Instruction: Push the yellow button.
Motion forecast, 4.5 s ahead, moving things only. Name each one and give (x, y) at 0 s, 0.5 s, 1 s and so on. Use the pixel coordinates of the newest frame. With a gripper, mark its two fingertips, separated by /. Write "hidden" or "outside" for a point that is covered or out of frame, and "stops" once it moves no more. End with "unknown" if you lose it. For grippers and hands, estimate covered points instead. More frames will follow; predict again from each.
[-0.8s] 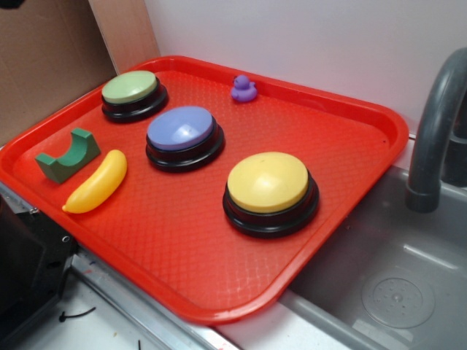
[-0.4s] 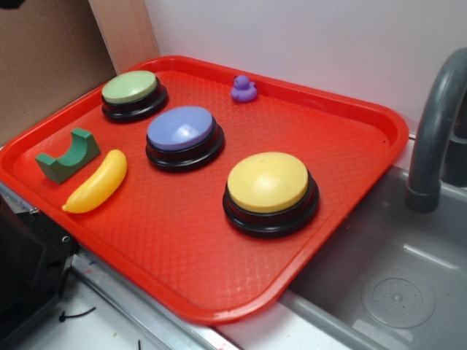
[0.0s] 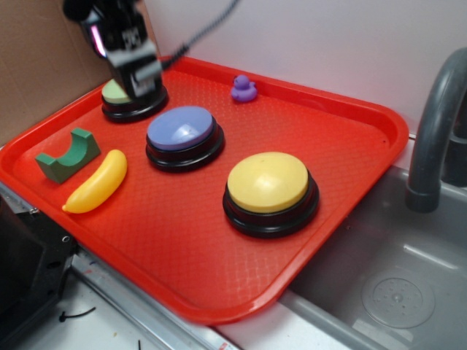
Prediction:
robot's right gripper: (123, 58)/(151, 90) (215, 122)/(234, 164) (250, 160)/(266, 206) (253, 164)/(269, 209) (229, 121)/(248, 164) (257, 171)/(278, 215) (250, 149)/(273, 192) (192, 72)/(220, 110) (154, 55)/(186, 87) (135, 40)/(169, 67)

